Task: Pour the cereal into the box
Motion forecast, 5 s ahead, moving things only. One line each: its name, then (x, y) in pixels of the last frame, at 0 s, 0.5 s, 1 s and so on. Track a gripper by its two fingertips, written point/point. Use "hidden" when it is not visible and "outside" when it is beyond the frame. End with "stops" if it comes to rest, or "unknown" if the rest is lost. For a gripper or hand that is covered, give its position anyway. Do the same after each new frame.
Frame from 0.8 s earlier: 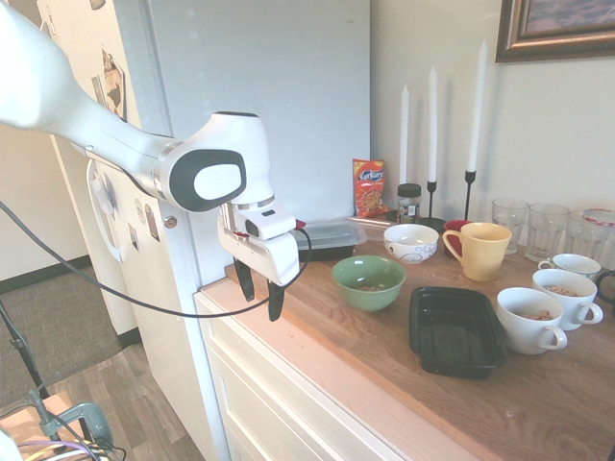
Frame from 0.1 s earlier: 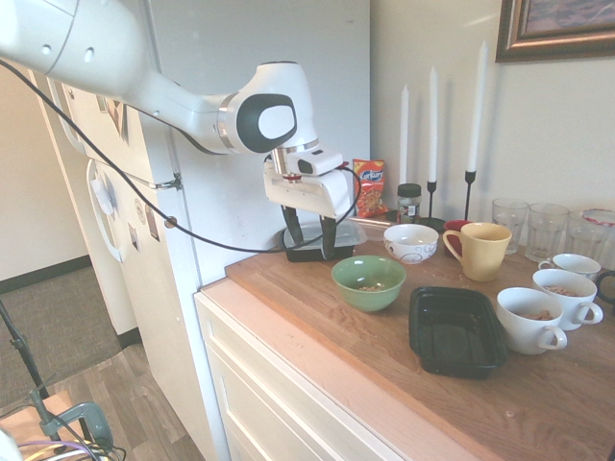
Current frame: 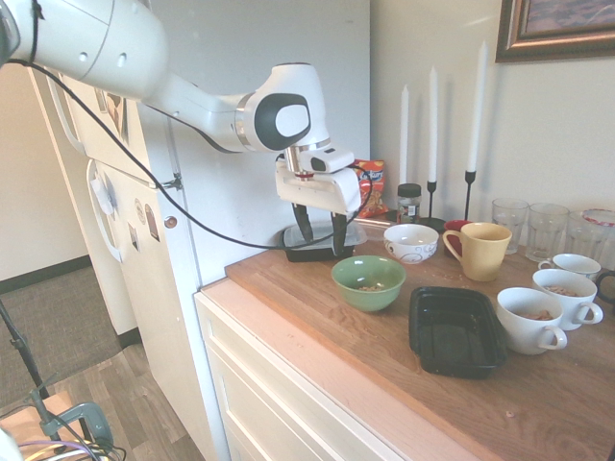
green bowl: (368, 282) (368, 282) (368, 282) (368, 282) (371, 282) (376, 281) (390, 276) (404, 272) (416, 268) (420, 264) (425, 259)
cereal pieces: (370, 290) (370, 290) (370, 290) (370, 290) (369, 290) (371, 289) (385, 287) (398, 285) (412, 285) (423, 295) (435, 304)
gripper: (342, 251)/(315, 242) (368, 268)/(342, 259) (366, 286)/(340, 277) (364, 286)/(343, 279) (361, 282)/(352, 279) (360, 273)/(354, 271) (356, 242)/(353, 241) (371, 233)/(368, 231) (396, 246)/(393, 244) (402, 235)/(399, 231) (413, 227)/(411, 223)

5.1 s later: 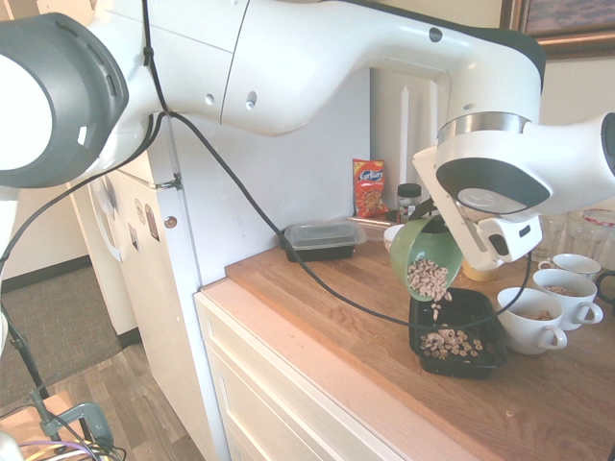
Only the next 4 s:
green bowl: (426, 258) (427, 258) (429, 258) (430, 257) (412, 247) (384, 241) (360, 251) (363, 266) (363, 267)
cereal pieces: (437, 306) (441, 319) (446, 331) (450, 344) stops
gripper: (415, 226)/(413, 222) (423, 227)/(421, 223) (429, 224)/(427, 220) (420, 228)/(418, 224) (389, 227)/(386, 225) (364, 229)/(362, 229) (343, 248)/(340, 249) (347, 263)/(345, 264) (348, 266)/(345, 266)

